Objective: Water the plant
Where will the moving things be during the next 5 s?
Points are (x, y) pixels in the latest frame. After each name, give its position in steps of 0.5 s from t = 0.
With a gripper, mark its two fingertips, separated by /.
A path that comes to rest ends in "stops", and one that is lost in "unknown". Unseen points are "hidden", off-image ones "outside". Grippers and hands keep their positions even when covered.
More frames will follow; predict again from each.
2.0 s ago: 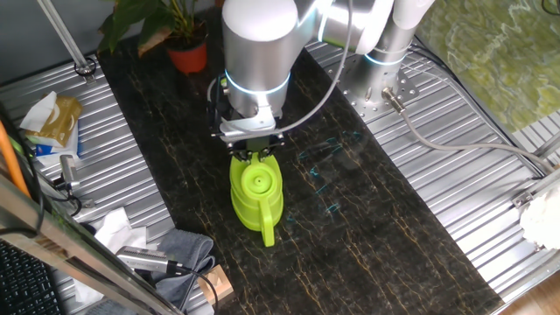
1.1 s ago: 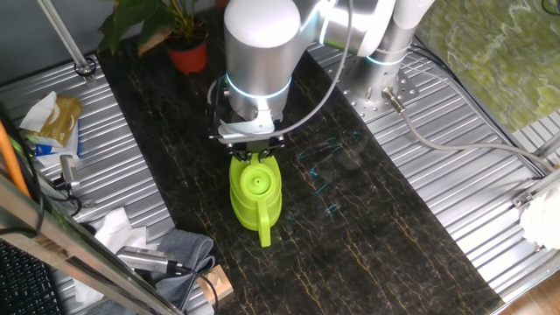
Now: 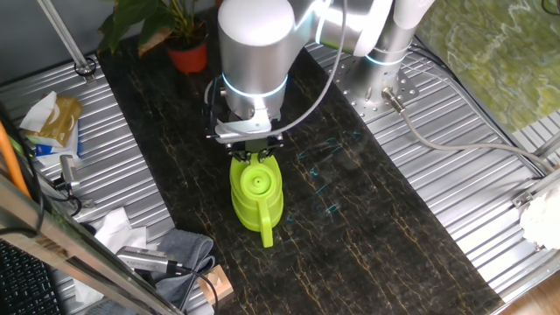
green watering can: (255, 184) (255, 183) (255, 183) (256, 183) (256, 184) (259, 183) (260, 180) (260, 177) (258, 171) (257, 162) (255, 154)
gripper: (257, 160)/(250, 162) (257, 160)/(249, 162) (257, 160)/(250, 162) (257, 160)/(250, 162) (258, 161)/(250, 162) (262, 159)/(254, 159) (264, 152)/(256, 152) (262, 153)/(255, 155) (261, 149)/(254, 152) (260, 139)/(253, 143) (260, 128)/(253, 132)

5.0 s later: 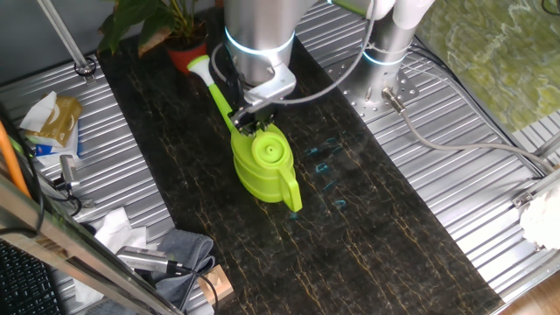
green watering can: (255, 154) (255, 147) (255, 140) stops
gripper: (260, 129)/(253, 132) (259, 119)/(252, 123) (259, 113)/(253, 117) stops

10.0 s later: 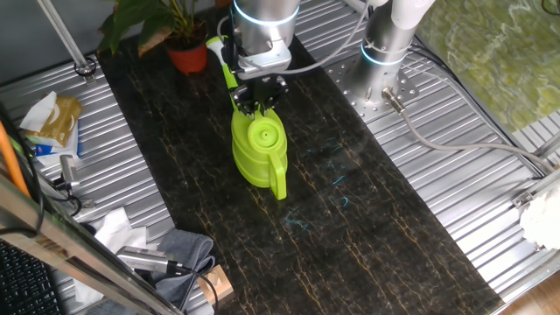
green watering can: (255, 139) (255, 139) (255, 140) (255, 139) (255, 139) (255, 139) (255, 139) (252, 138) (248, 136) (244, 134) (238, 131)
gripper: (260, 114)/(252, 116) (260, 114)/(253, 116) (260, 115)/(253, 117) (260, 114)/(252, 116) (260, 114)/(253, 116) (260, 114)/(252, 116) (260, 114)/(252, 116) (260, 114)/(252, 116) (257, 114)/(250, 116) (247, 110)/(239, 112) (241, 108)/(234, 110)

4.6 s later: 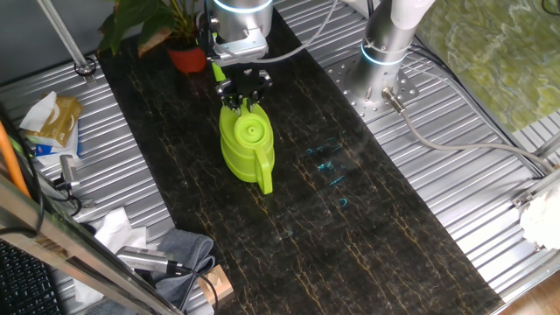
green watering can: (243, 134) (237, 130) (231, 126) (228, 122) (231, 126) (235, 132) stops
gripper: (246, 110)/(239, 112) (239, 107)/(232, 109) (232, 102)/(225, 105) (229, 98)/(222, 100) stops

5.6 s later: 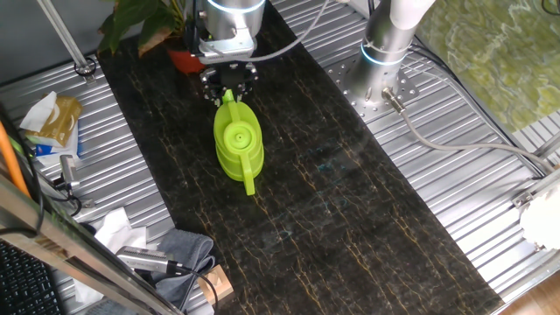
gripper: (234, 100)/(219, 102) (242, 101)/(213, 105) (247, 105)/(206, 109) (242, 108)/(209, 113) (242, 110)/(209, 114) (242, 110)/(210, 114) (243, 110)/(211, 114) (242, 112)/(210, 114) (236, 114)/(217, 114) (231, 114)/(222, 114) (231, 115)/(223, 114)

